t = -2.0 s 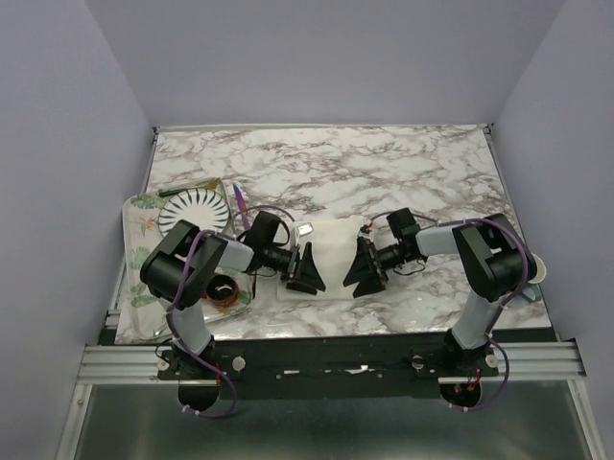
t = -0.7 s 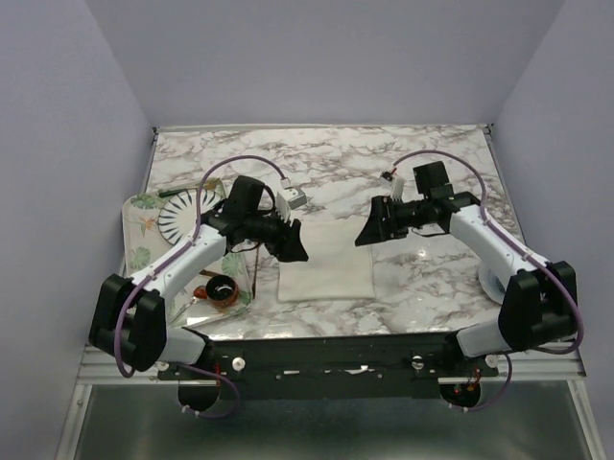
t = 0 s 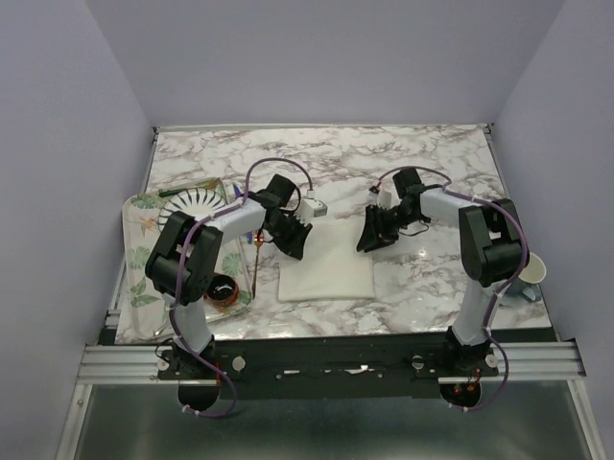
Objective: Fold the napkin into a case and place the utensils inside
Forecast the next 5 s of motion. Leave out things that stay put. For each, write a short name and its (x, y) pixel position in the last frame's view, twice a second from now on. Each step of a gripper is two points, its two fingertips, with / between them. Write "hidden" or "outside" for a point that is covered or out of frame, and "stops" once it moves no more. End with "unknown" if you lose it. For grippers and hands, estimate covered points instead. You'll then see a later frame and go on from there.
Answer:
white cloth napkin: (326, 261) (323, 273) (322, 275) (322, 275) (322, 275) (322, 276) (322, 279) stops
robot's left gripper: (302, 257)/(302, 257) (298, 272)/(298, 272) (299, 269)/(299, 269) (303, 272)/(303, 272) (305, 276)/(305, 276) (310, 286)/(310, 286) (310, 283)/(310, 283) (307, 271)/(307, 273) (313, 296)/(313, 296) (318, 293)/(318, 293) (319, 293)/(319, 293)
robot's right gripper: (357, 249)/(364, 250) (361, 272)/(370, 274) (368, 237)/(380, 239) (365, 238)/(373, 241) (367, 236)/(367, 236) (364, 240)/(364, 240) (357, 254)/(357, 254) (358, 278)/(358, 278) (357, 272)/(357, 272) (355, 279)/(355, 279) (367, 286)/(367, 286)

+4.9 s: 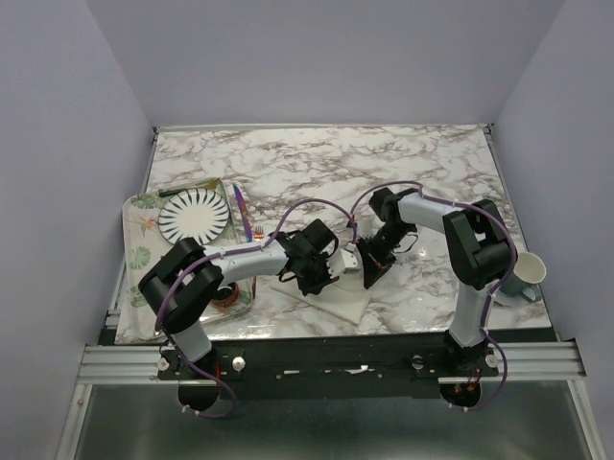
white cloth napkin: (322, 283) (322, 281) (322, 279) (322, 279) (323, 278) (324, 275) (326, 273) (330, 269) stops
robot's left gripper: (318, 293)/(318, 293) (319, 293)/(319, 293) (319, 292)/(319, 292) (318, 291)/(318, 291) (306, 230)/(313, 234) (315, 244)/(319, 245) (311, 253)/(314, 253) (311, 253)/(313, 253) (311, 253)/(313, 253) (311, 253)/(313, 253) (326, 259)/(329, 263)
robot's right gripper: (366, 286)/(366, 286) (368, 274)/(368, 274) (369, 269)/(369, 269) (369, 274)/(369, 274) (369, 269)/(369, 269) (369, 265)/(369, 265) (370, 261)/(370, 261) (359, 241)/(365, 237) (368, 246)/(375, 245) (370, 247)/(371, 247) (371, 249)/(371, 249)

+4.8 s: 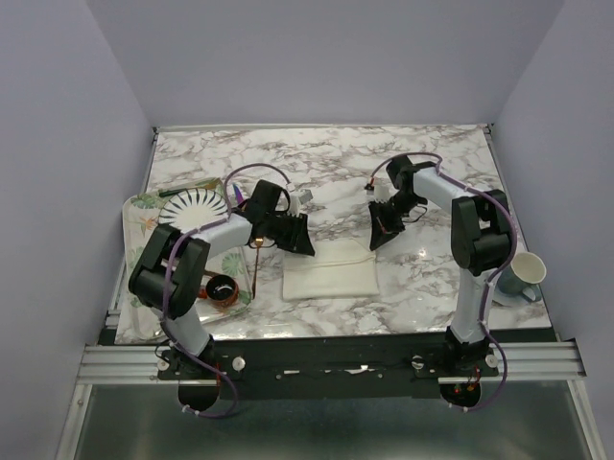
robot's left gripper: (311, 252)/(315, 253) (330, 278)/(332, 283) (332, 280)/(334, 283) (334, 280)/(334, 283) (333, 277)/(336, 283) (336, 224)/(343, 226) (344, 238)/(350, 235) (360, 238)/(360, 237) (359, 248)/(359, 248) stops
robot's right gripper: (371, 249)/(371, 249) (371, 251)/(374, 251) (373, 253)/(376, 253) (371, 255)/(371, 255) (372, 264)/(372, 264) (372, 263)/(372, 263) (373, 262)/(373, 262) (372, 263)/(372, 263) (372, 263)/(373, 263) (365, 239)/(368, 240) (365, 262)/(366, 262)

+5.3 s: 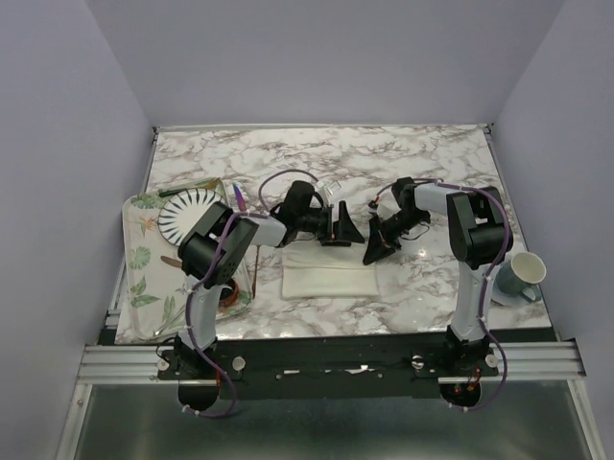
robot's left gripper: (350, 243)/(363, 240) (344, 248)/(356, 241) (325, 246)/(333, 237) (313, 246)/(322, 238) (358, 233)/(358, 233) (359, 249)/(359, 249) (359, 248)/(359, 248) (353, 241)/(353, 241) (352, 241)/(352, 241) (346, 240)/(350, 239) (318, 262)/(320, 262)
robot's right gripper: (365, 263)/(366, 263) (365, 263)/(366, 264) (366, 264)/(367, 264) (365, 265)/(366, 265) (367, 266)/(367, 266) (367, 266)/(368, 266) (362, 244)/(364, 245) (357, 247)/(362, 250) (350, 237)/(353, 242) (359, 258)/(359, 258) (360, 259)/(360, 259)

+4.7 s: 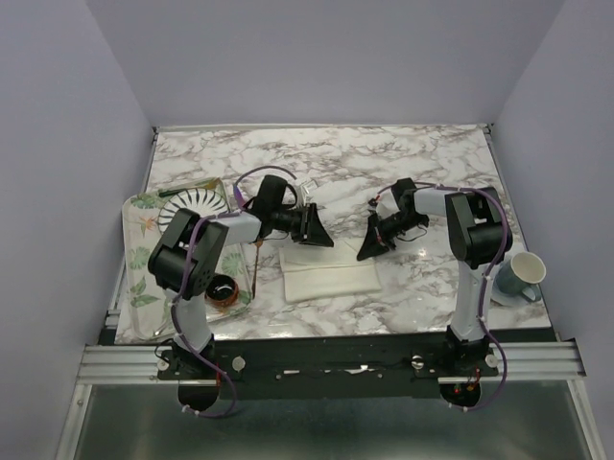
robot's left gripper: (330, 245)/(334, 244) (315, 250)/(317, 249) (351, 264)/(354, 264) (360, 284)/(364, 282) (343, 279)/(347, 278) (329, 283)/(334, 281) (312, 272)/(318, 289) (318, 283)/(317, 297) (320, 290)/(320, 290) (325, 293)/(325, 293) (322, 294)/(321, 303)

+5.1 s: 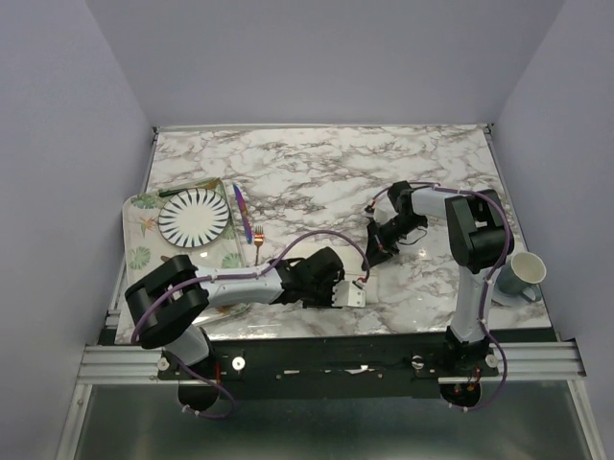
robot's left gripper: (324, 293)/(324, 302) (328, 299)/(328, 299) (330, 279)/(330, 279) (325, 297)/(326, 309) (331, 292)/(331, 300) (332, 298)/(332, 298) (331, 284)/(331, 284) (323, 280)/(325, 288) (307, 285)/(307, 302) (314, 288)/(314, 288) (325, 283)/(325, 283)

